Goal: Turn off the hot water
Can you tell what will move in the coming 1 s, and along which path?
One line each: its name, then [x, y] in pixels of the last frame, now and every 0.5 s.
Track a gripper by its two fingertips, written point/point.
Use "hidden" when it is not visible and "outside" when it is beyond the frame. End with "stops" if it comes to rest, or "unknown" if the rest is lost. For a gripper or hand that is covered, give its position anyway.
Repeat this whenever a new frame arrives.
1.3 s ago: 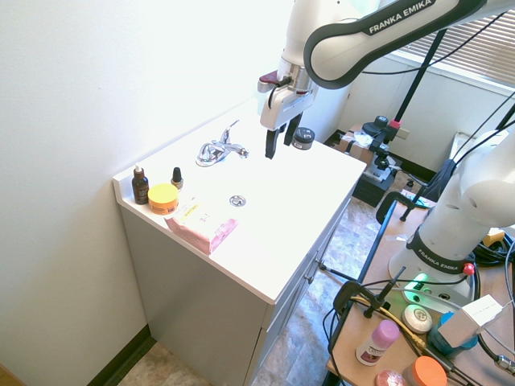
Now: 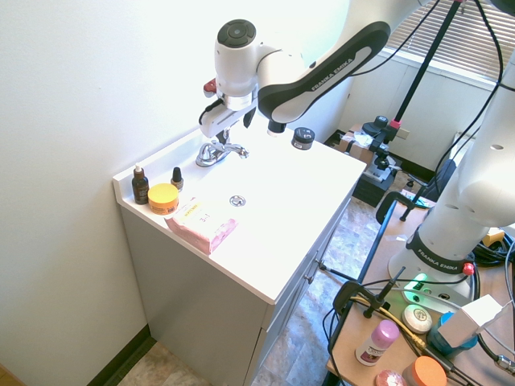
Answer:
robot gripper: [223, 145]/[246, 127] [219, 149]/[242, 133] [204, 157]/[228, 141]

